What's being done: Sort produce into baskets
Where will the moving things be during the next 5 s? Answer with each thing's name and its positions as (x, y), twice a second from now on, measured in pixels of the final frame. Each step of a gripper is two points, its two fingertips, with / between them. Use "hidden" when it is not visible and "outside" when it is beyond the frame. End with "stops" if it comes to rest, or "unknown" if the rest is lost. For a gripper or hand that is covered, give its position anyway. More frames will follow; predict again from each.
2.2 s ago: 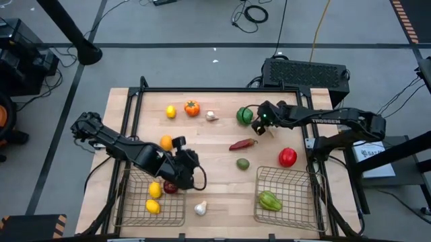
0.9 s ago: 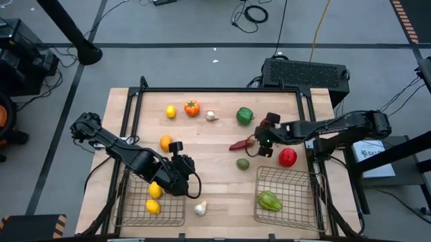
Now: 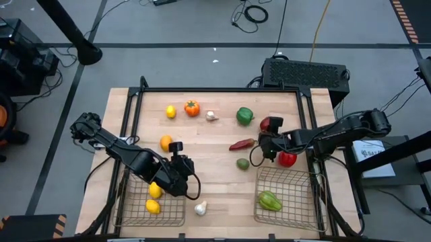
red-orange pomegranate: (269, 125) (269, 125) (269, 125) (269, 125) (269, 125) (259, 127) (238, 134) (215, 152) (195, 172) (178, 190) (171, 198)
robot's left gripper: (193, 162)/(194, 168) (193, 162)/(194, 168) (193, 162)/(194, 167) (193, 162)/(194, 167) (193, 162)/(194, 167) (193, 162)/(194, 167) (191, 161)/(191, 166) (176, 144)/(178, 149) (174, 136)/(177, 141) stops
robot's right gripper: (262, 136)/(263, 129) (261, 134)/(261, 129) (261, 133)/(262, 128) (262, 132)/(262, 128) (262, 130)/(262, 130) (256, 130)/(256, 130) (237, 132)/(237, 132) (219, 151)/(219, 151) (193, 171)/(193, 171) (173, 195)/(173, 195) (171, 196)/(171, 196)

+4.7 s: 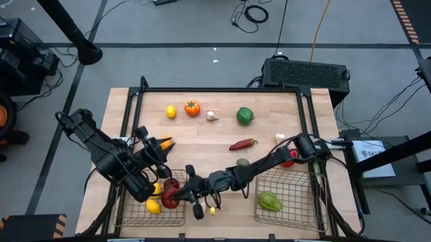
red-orange pomegranate: (170, 198) (172, 198) (174, 198) (163, 207) stops
yellow lemon: (153, 206) (153, 206) (153, 206) (144, 207) (142, 207) stops
robot's left gripper: (172, 138)/(175, 143) (172, 138)/(175, 143) (172, 138)/(175, 143) (172, 139)/(175, 144) (172, 143)/(175, 149) (181, 151)/(182, 157) (183, 142)/(185, 148) (182, 127)/(185, 132) stops
robot's right gripper: (171, 196)/(171, 196) (171, 196)/(171, 196) (172, 197)/(172, 195) (173, 197)/(172, 190) (200, 185)/(198, 177) (227, 168)/(226, 161) (232, 168)/(231, 160) (236, 159)/(236, 152) (236, 144)/(237, 138) (236, 149)/(235, 136) (236, 151)/(235, 140)

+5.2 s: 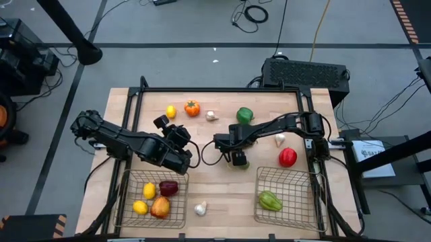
red chili pepper: (243, 144) (245, 145) (249, 145) (260, 154) (279, 172) (287, 186) hidden (288, 188) hidden (286, 188) (286, 188)
robot's left gripper: (183, 125)/(186, 129) (183, 125)/(186, 129) (183, 125)/(186, 129) (183, 125)/(186, 130) (183, 125)/(186, 130) (184, 127)/(187, 132) (185, 127)/(188, 132) (186, 128)/(189, 132) (192, 125)/(195, 129) (198, 149)/(200, 154) (178, 145)/(180, 150)
robot's right gripper: (236, 151)/(235, 141) (236, 147)/(235, 143) (239, 145)/(239, 141) (252, 151)/(252, 146) (272, 174)/(271, 169) (278, 191)/(278, 185) (288, 197)/(289, 192) (279, 196)/(281, 186) (276, 194)/(278, 183) (250, 144)/(254, 135) (221, 119)/(224, 111)

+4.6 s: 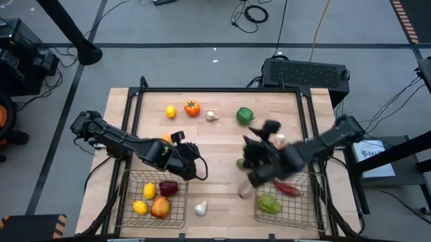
pinkish garlic bulb: (211, 116) (211, 116) (211, 116) (211, 116) (210, 117) (209, 117) (210, 119) (227, 143) (245, 162) (257, 170) (269, 177)
robot's left gripper: (195, 149)/(196, 154) (177, 145)/(179, 149) (181, 146)/(183, 151) (181, 147)/(183, 151) (181, 146)/(183, 151) (181, 146)/(183, 151) (181, 146)/(183, 151) (181, 146)/(183, 151) (182, 147)/(184, 152) stops
robot's right gripper: (245, 135)/(249, 127) (217, 117)/(220, 109) (214, 124)/(217, 113) (215, 123)/(218, 112) (213, 124)/(215, 116) (214, 122)/(215, 118) (214, 123)/(215, 121) (227, 144)/(228, 142) (267, 181)/(267, 179) (290, 200)/(290, 197) (286, 188)/(287, 186)

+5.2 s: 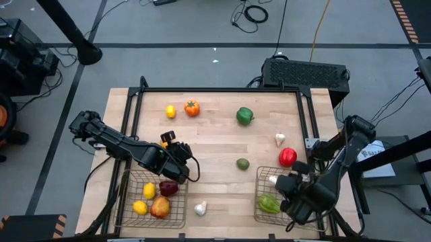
pinkish garlic bulb: (274, 180) (263, 182) (263, 182) (263, 182) (263, 182) (263, 182) (263, 182) hidden hidden hidden (263, 182)
robot's left gripper: (185, 147)/(187, 152) (191, 146)/(193, 151) (199, 152)/(201, 157) (207, 162)/(208, 167) (210, 192)/(210, 198) (214, 194)/(214, 200) (210, 200)/(210, 206) (194, 182)/(194, 188) (185, 151)/(187, 156) stops
robot's right gripper: (283, 187)/(285, 182) (275, 178)/(278, 169) (258, 156)/(263, 147) (261, 135)/(267, 129) (260, 136)/(266, 129) (259, 135)/(265, 128) (250, 141)/(255, 134) (227, 183)/(228, 173) (216, 204)/(213, 191) (214, 207)/(210, 194) (207, 208)/(203, 195)

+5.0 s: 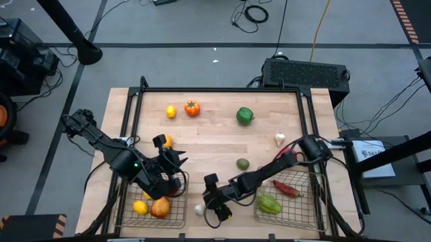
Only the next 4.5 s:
white garlic bulb: (201, 208) (200, 209) (199, 208) (197, 206) hidden hidden (254, 200) hidden hidden hidden
robot's right gripper: (207, 208)/(203, 195) (206, 209)/(202, 199) (205, 205)/(203, 202) (204, 203)/(203, 202) (210, 201)/(209, 199) (240, 197)/(240, 196) (258, 206)/(258, 204) (295, 183)/(296, 182) (308, 188)/(309, 186) (292, 183)/(295, 177)

